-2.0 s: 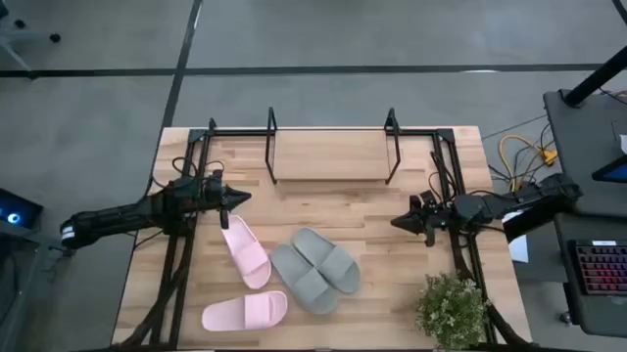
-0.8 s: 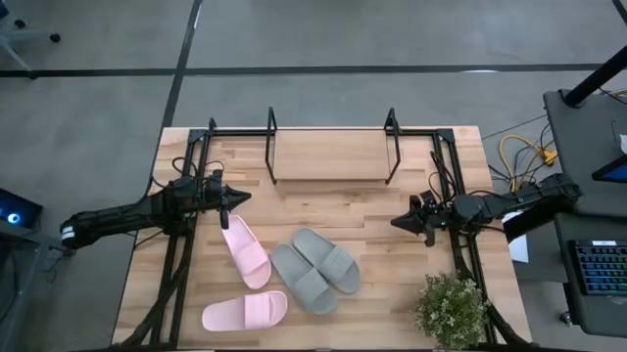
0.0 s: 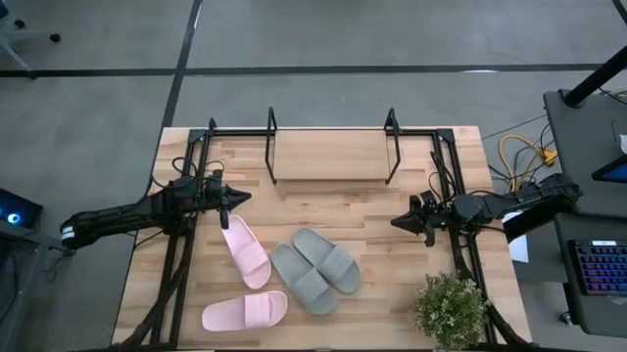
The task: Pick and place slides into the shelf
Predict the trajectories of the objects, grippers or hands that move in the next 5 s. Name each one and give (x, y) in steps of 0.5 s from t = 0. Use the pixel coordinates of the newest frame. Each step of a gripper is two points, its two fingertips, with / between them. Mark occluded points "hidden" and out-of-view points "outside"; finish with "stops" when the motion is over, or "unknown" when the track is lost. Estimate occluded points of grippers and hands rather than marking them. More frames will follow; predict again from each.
robot's left gripper: (251, 197)/(251, 197) (251, 197)/(251, 197) (251, 197)/(251, 197) (251, 187)/(251, 187) (248, 180)/(248, 180) (248, 169)/(247, 173) (245, 158)/(241, 166) (252, 160)/(247, 169) (254, 160)/(249, 170) (255, 161)/(251, 171) (262, 164)/(259, 173)
robot's right gripper: (390, 223)/(390, 223) (390, 221)/(390, 221) (389, 214)/(389, 214) (393, 202)/(393, 202) (397, 192)/(397, 192) (384, 187)/(385, 185) (365, 196)/(368, 185) (351, 201)/(356, 188) (351, 215)/(356, 201) (353, 242)/(355, 227) (356, 263)/(355, 247)

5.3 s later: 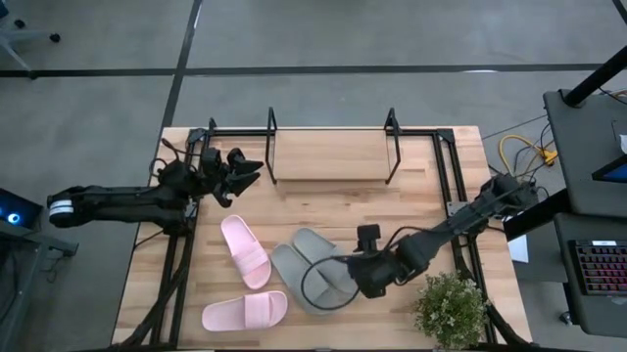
gray slide: (326, 260) (326, 260) (326, 260) (326, 260) (324, 258) (319, 253) (318, 251) (317, 250) (319, 246) (332, 206) (344, 166)
robot's right gripper: (355, 266)/(353, 253) (350, 276)/(349, 266) (350, 275)/(349, 267) (347, 273)/(347, 266) (345, 265)/(345, 259) (337, 260)/(338, 254) (338, 254)/(338, 254) (336, 246)/(336, 246) (336, 241)/(336, 241) (344, 222)/(344, 222) (360, 173)/(360, 173)

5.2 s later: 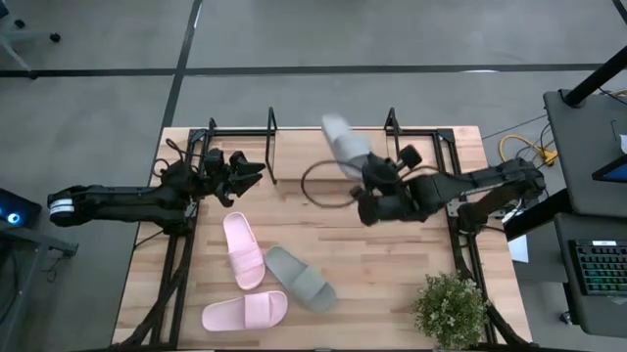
gray slide: (349, 150) (362, 129) (367, 122) (372, 117) (371, 118) (369, 124) (368, 129) (368, 133) (368, 136) (369, 138) (370, 140)
robot's right gripper: (369, 153)/(369, 153) (377, 133)/(377, 133) (381, 126)/(381, 126) (384, 122)/(384, 122) (385, 125)/(385, 125) (382, 132)/(382, 132) (381, 138)/(381, 138) (380, 142)/(380, 142) (380, 144)/(380, 144) (381, 147)/(381, 147) (382, 149)/(382, 149)

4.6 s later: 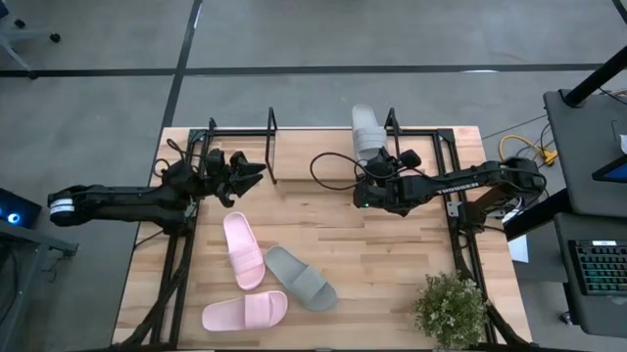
gray slide: (369, 139) (370, 141) (371, 143) (371, 145) (365, 151) (364, 152) (369, 152) stops
robot's right gripper: (381, 147)/(381, 147) (382, 150)/(382, 150) (383, 151)/(383, 151) (383, 153)/(384, 153) (372, 161)/(372, 161) (374, 159)/(374, 159) (379, 161)/(379, 161) stops

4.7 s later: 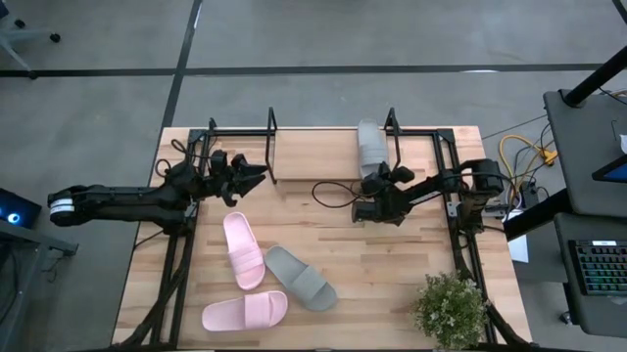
robot's right gripper: (382, 162)/(382, 162) (380, 165)/(380, 165) (378, 167)/(383, 164) (374, 170)/(381, 166) (372, 172)/(379, 168) (370, 176)/(377, 171) (370, 177)/(377, 172) (368, 183)/(376, 178) (367, 182)/(375, 177) (355, 201)/(358, 195) (350, 199)/(349, 194)

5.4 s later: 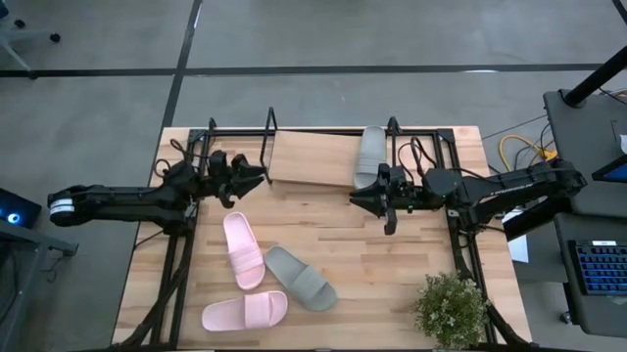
robot's left gripper: (267, 170)/(264, 178) (253, 166)/(244, 176) (260, 174)/(255, 184) (268, 204)/(267, 210) (281, 235)/(284, 240) (295, 260)/(299, 265) (291, 274)/(297, 280) (297, 278)/(301, 285) (298, 281)/(302, 288) (299, 286)/(299, 287) (296, 293)/(296, 293)
robot's right gripper: (349, 199)/(349, 195) (349, 199)/(349, 194) (351, 182)/(352, 178) (351, 180)/(352, 176) (351, 177)/(353, 173) (351, 177)/(352, 173) (351, 178)/(353, 174) (351, 179)/(353, 175) (352, 179)/(353, 175) (358, 174)/(360, 170) (361, 173)/(363, 169)

